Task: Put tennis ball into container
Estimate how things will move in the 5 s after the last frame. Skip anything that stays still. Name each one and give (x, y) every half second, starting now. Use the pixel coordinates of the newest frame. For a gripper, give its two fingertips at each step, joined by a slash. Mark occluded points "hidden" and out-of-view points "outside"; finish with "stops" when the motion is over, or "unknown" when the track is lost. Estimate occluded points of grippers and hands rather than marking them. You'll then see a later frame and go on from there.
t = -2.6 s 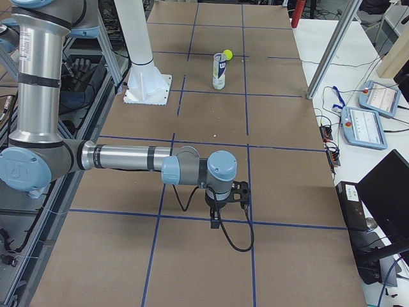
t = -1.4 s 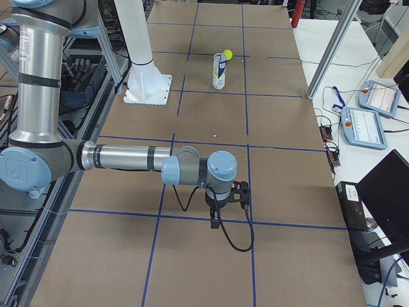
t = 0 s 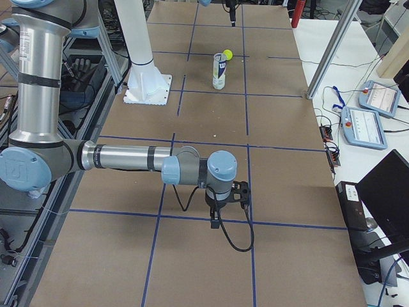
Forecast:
yellow tennis ball: (228, 55) (228, 55) (228, 55) (228, 55) (228, 55) (227, 49) (227, 41) (227, 32) (225, 40) (222, 50) (220, 59)
right gripper: (234, 26)/(233, 22) (232, 38)/(231, 33) (231, 50)/(229, 45) (229, 55)/(228, 50) (228, 56)/(227, 51) (228, 51)/(227, 46) (228, 43)/(227, 38) (228, 35)/(228, 29) (227, 41)/(226, 34) (225, 48)/(224, 41) (224, 54)/(222, 46)

